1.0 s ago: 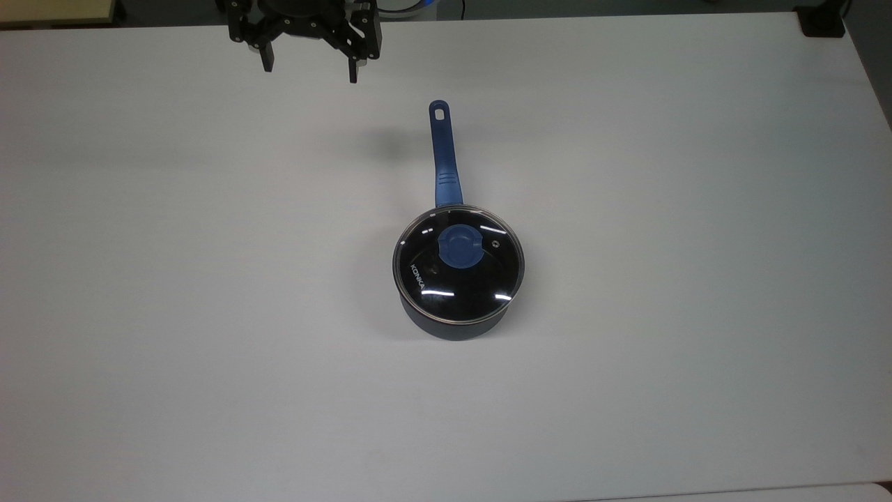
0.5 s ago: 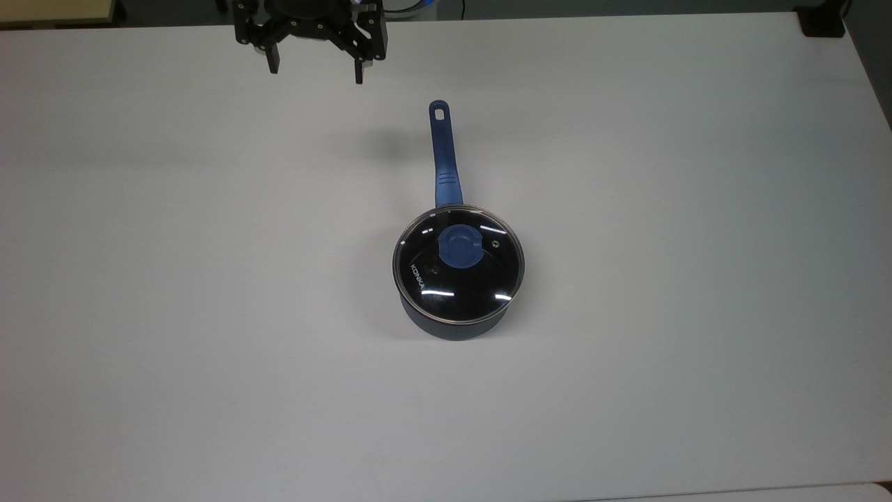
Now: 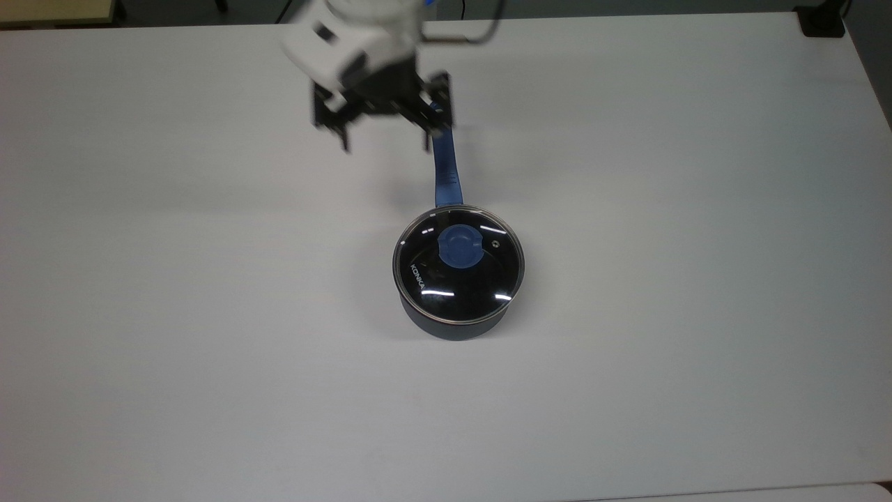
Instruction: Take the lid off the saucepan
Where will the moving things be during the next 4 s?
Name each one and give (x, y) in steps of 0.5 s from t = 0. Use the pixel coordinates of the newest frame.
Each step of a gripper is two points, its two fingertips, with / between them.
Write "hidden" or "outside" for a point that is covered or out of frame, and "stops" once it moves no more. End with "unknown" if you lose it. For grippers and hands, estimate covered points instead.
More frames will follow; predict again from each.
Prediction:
glass lid with blue knob: (459, 264) (459, 264) (459, 264) (459, 261) (395, 241) (274, 243) (273, 266) stops
black two-finger gripper: (346, 151)/(428, 151) (409, 228)/(483, 225) (435, 258)/(507, 255) (438, 254)/(488, 252) (369, 232)/(420, 229) (244, 238)/(295, 238) (242, 257)/(298, 258) (255, 206)/(331, 210) (311, 105)/(394, 112)

